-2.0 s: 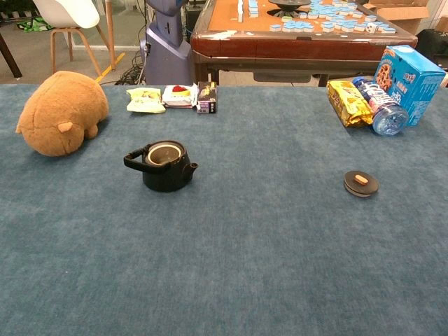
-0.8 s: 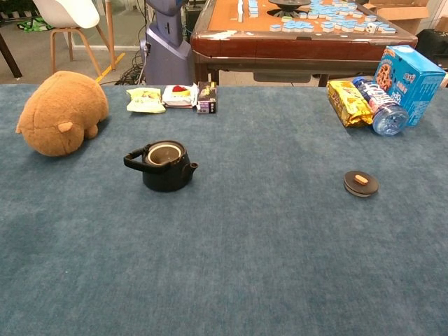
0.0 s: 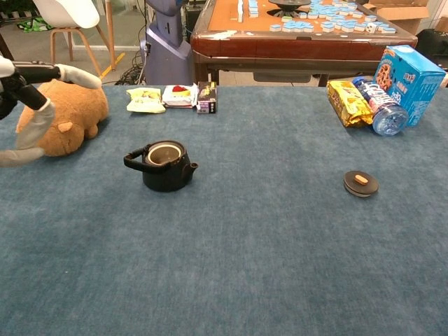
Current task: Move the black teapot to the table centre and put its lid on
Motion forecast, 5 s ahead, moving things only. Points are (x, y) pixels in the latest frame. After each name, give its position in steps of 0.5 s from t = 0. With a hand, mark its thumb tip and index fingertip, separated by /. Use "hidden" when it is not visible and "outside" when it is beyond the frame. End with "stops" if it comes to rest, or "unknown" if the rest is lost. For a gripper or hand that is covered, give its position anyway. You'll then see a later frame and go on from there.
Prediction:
left robot hand: (42, 152)/(20, 146) (71, 160)/(53, 153) (66, 186)/(124, 104) (97, 158)/(149, 105) (118, 161)/(163, 138) (133, 161)/(170, 152) (135, 156)/(167, 155) (134, 157)/(161, 160) (136, 160)/(159, 163) (140, 160)/(160, 164) (143, 158)/(162, 164)

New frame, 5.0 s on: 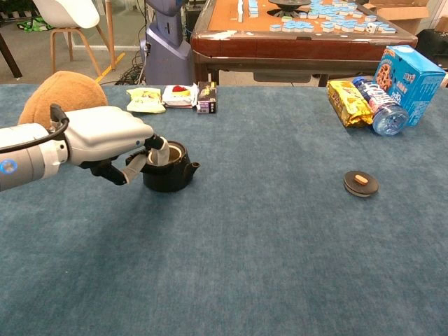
black teapot: (167, 167) (167, 167) (167, 167) (165, 168) (160, 172) (155, 176) (152, 178) (147, 181) (145, 185) (153, 181) (170, 175)
left robot hand: (143, 158)/(162, 164) (143, 158)/(162, 165) (143, 160)/(159, 170) (142, 159)/(153, 178) (141, 156)/(145, 178) (139, 151)/(136, 176) (138, 147)/(132, 171) (137, 141)/(130, 166) (143, 133)/(136, 159) (155, 125)/(148, 152) (174, 119)/(166, 147)

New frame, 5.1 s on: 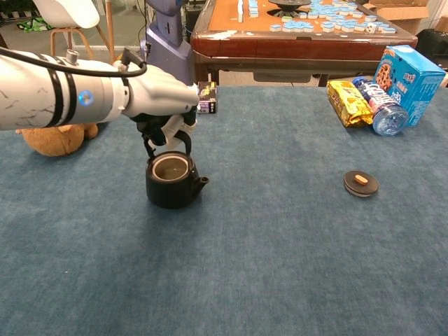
black teapot: (173, 174) (198, 168) (216, 167) (234, 170) (243, 171) (243, 174) (243, 177) (243, 180) stops
left robot hand: (178, 118)/(170, 146) (207, 111)/(198, 139) (228, 112)/(218, 139) (247, 114)/(238, 142) (257, 116)/(248, 143) (258, 120)/(249, 147) (259, 124)/(252, 150) (259, 121)/(256, 146) (243, 108)/(255, 124) (188, 77)/(228, 64) (76, 66)/(130, 41)

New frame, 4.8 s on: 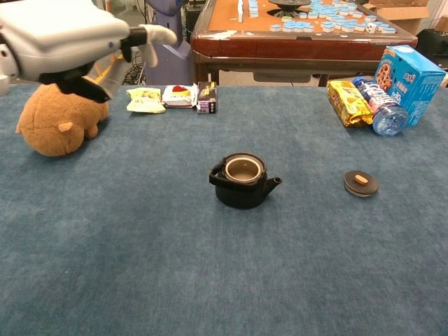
left robot hand: (125, 62)/(174, 39) (3, 71)/(64, 45) outside outside outside outside outside outside outside outside outside
right robot hand: outside outside outside outside outside outside outside (428, 152)/(398, 108) (401, 172)/(374, 133) (389, 188)/(366, 151) (383, 196)/(361, 160)

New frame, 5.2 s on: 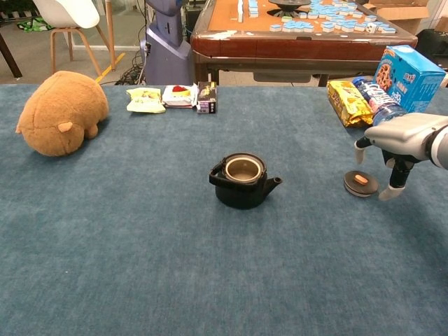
black teapot lid with orange knob: (361, 183) (361, 183) (361, 183) (360, 181) (353, 171) (325, 147) (285, 141) (255, 154) (247, 157) (245, 159) (245, 162)
right robot hand: (381, 198)/(359, 162) (377, 201)/(356, 166) (369, 197)/(353, 169) (367, 195)/(352, 168) (361, 185)/(346, 157) (333, 162)/(317, 132) (293, 155)/(277, 127) (262, 167)/(248, 140) (255, 171)/(240, 143) stops

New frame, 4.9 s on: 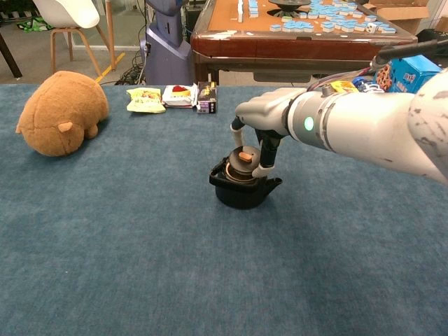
right robot hand: (254, 174)/(239, 146) (254, 174)/(239, 147) (256, 173)/(239, 142) (259, 143)/(245, 139) (262, 127)/(253, 148) (262, 133)/(255, 157) (260, 136)/(253, 158) (264, 140)/(257, 162) (277, 129)/(269, 150) (342, 122)/(331, 117) (415, 137)/(398, 99)

